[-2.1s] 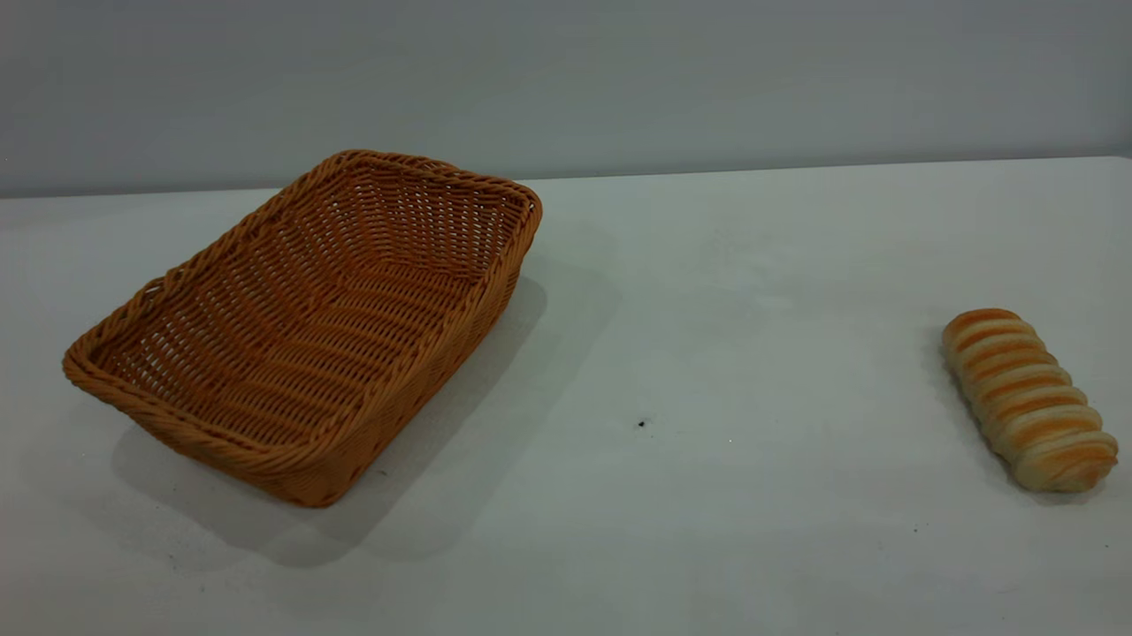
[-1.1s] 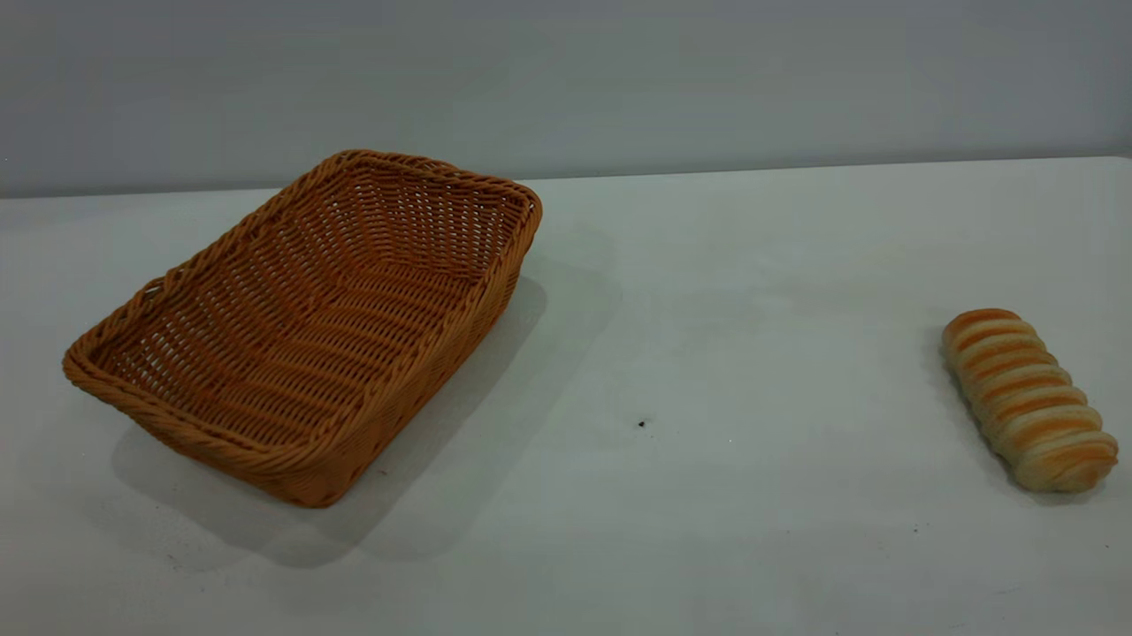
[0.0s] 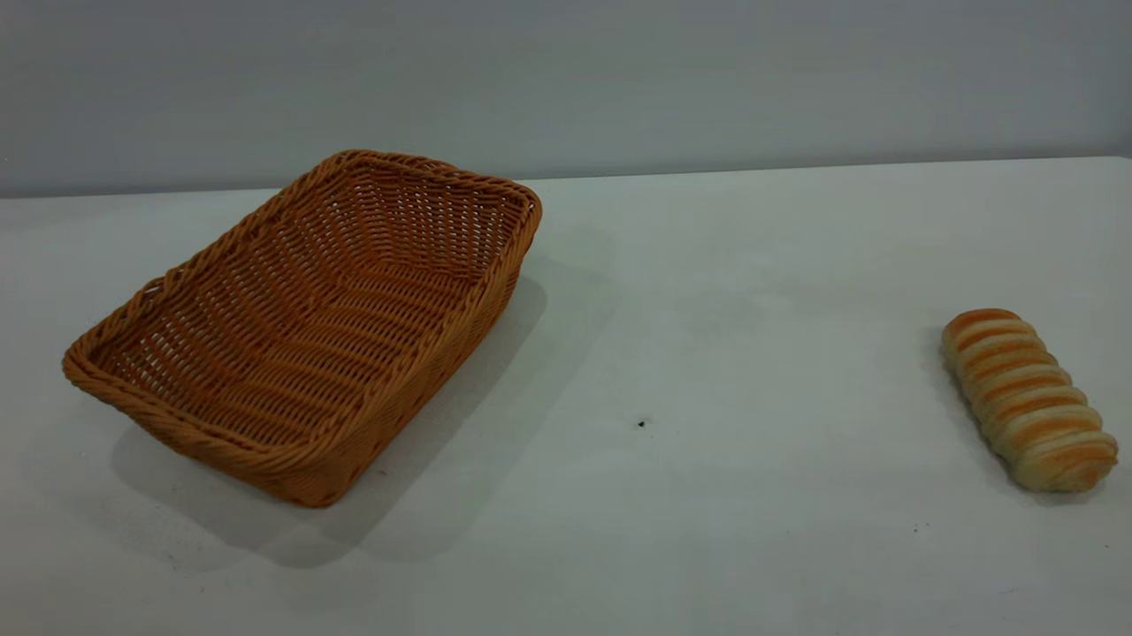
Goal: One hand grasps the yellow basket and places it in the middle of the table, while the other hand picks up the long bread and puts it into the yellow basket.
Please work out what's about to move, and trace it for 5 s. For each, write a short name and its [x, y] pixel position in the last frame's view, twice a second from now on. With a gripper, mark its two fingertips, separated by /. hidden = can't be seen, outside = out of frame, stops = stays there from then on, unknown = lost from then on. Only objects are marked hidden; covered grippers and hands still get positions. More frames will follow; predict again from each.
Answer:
woven wicker basket: [308, 327] [308, 327] [308, 327] [308, 327] [308, 327] [308, 327] [308, 327] [326, 319] [390, 293] [499, 319] [524, 391]
robot's left gripper: outside outside outside outside outside/[70, 389] [66, 402]/[141, 345] [103, 428]/[175, 376] [159, 430]/[182, 410] [171, 365]/[186, 354] [286, 290]/[303, 285] [301, 369]/[317, 366]

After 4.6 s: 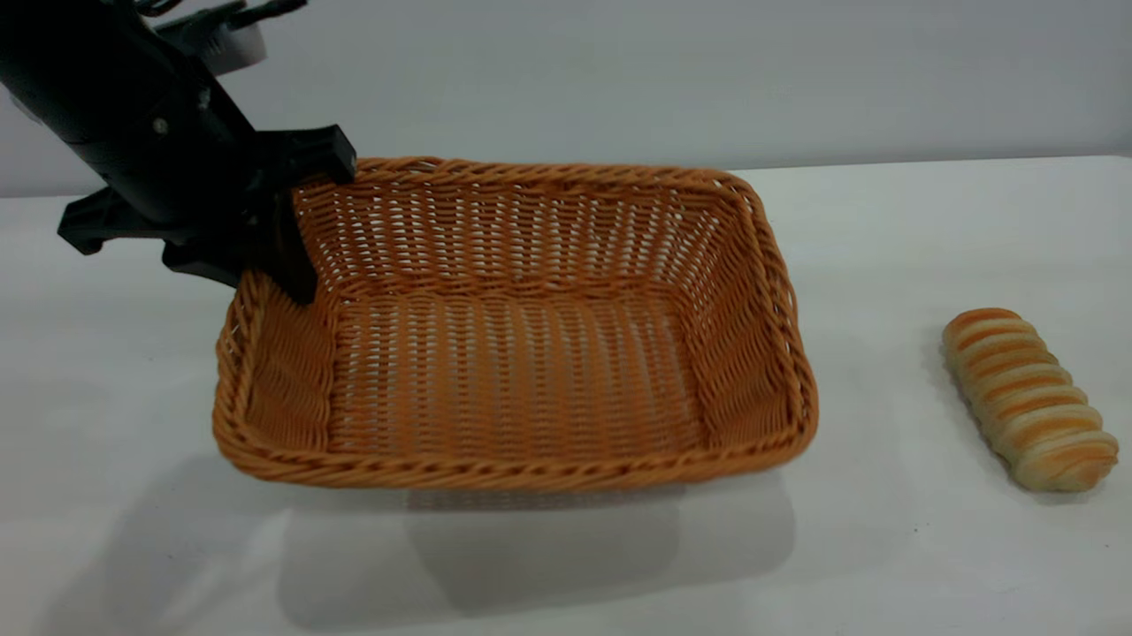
woven wicker basket: [515, 325] [525, 400] [529, 413] stops
long ridged bread: [1029, 399] [1029, 399] [1029, 399] [1029, 399] [1029, 399] [1029, 399] [1031, 398] [1036, 393] [1041, 389] [959, 230] [724, 232]
robot's left gripper: [289, 291]/[305, 287] [304, 377]/[320, 374] [289, 388]/[349, 377] [271, 280]/[348, 274] [232, 124]/[314, 113] [169, 6]/outside [152, 21]/[242, 6] [141, 3]/outside outside outside outside
robot's right gripper: outside outside outside outside [1023, 316]/[1119, 300] [959, 384]/[1043, 369] [1009, 413]/[1091, 396] [1011, 437]/[1071, 425] [1057, 420]/[1065, 418] [1009, 243]/[1016, 241] [742, 258]/[748, 254]

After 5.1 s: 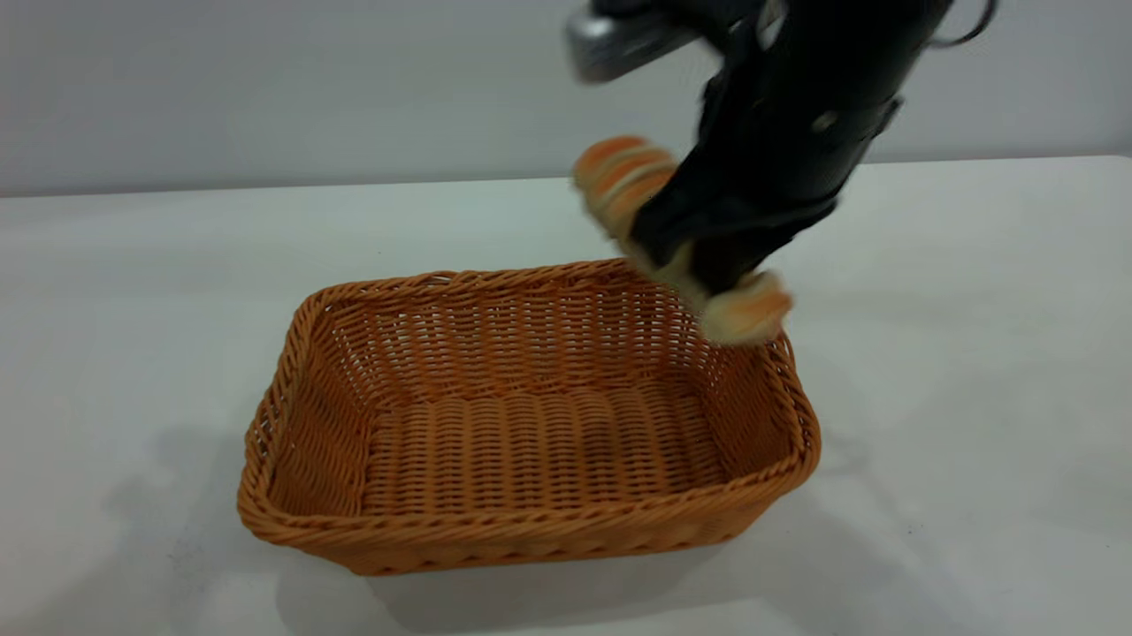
long ridged bread: [681, 240] [649, 380] [623, 439] [603, 470] stops
robot's right gripper: [715, 274]/[721, 271] [672, 368]/[703, 346] [656, 345]/[712, 301] [802, 169]/[847, 139] outside outside outside outside outside outside outside

